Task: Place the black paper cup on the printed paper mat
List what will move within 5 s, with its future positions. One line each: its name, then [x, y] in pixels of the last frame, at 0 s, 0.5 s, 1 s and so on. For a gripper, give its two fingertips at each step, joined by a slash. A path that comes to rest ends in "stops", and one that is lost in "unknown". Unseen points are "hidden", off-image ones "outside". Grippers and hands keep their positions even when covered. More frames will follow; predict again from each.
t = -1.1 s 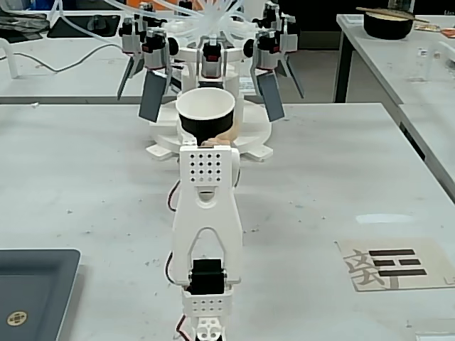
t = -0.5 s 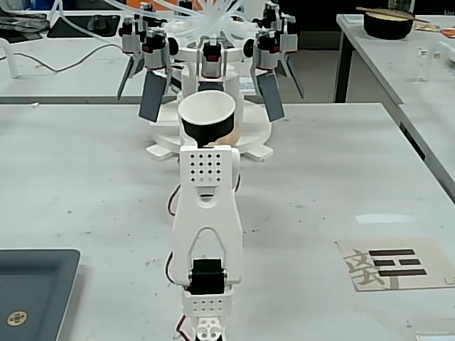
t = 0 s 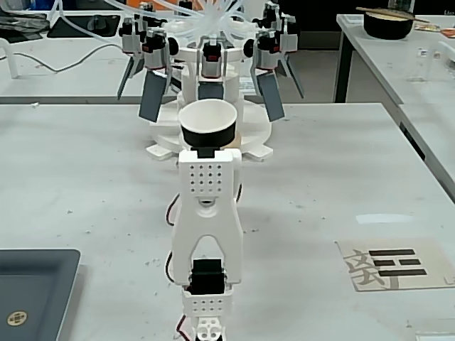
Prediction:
black paper cup: [208, 138] [209, 150] [209, 161] [245, 156] [310, 170] [363, 196] [394, 209] [406, 219] [408, 226] stops
white and tan gripper: [196, 124]/[234, 125] [196, 135]/[235, 136] [196, 146]/[237, 147] [235, 138]/[275, 146] [306, 148]/[343, 163] [364, 175]/[397, 193] [395, 188]/[426, 208] [406, 200]/[438, 221] [408, 206]/[439, 227] [390, 198]/[442, 230] [368, 195]/[450, 244]

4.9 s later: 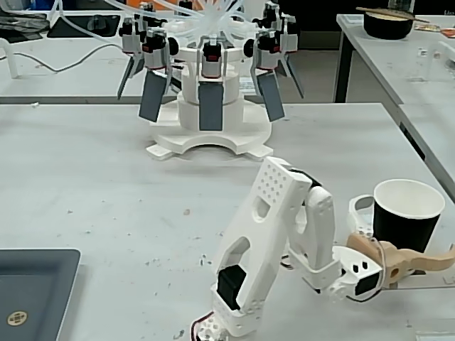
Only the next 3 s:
white and tan gripper: [373, 198]/[454, 246] [348, 185]/[437, 237] [358, 161]/[427, 205] [306, 136]/[360, 164] [255, 112]/[294, 124] [204, 126]/[243, 131] [195, 114]/[232, 116]

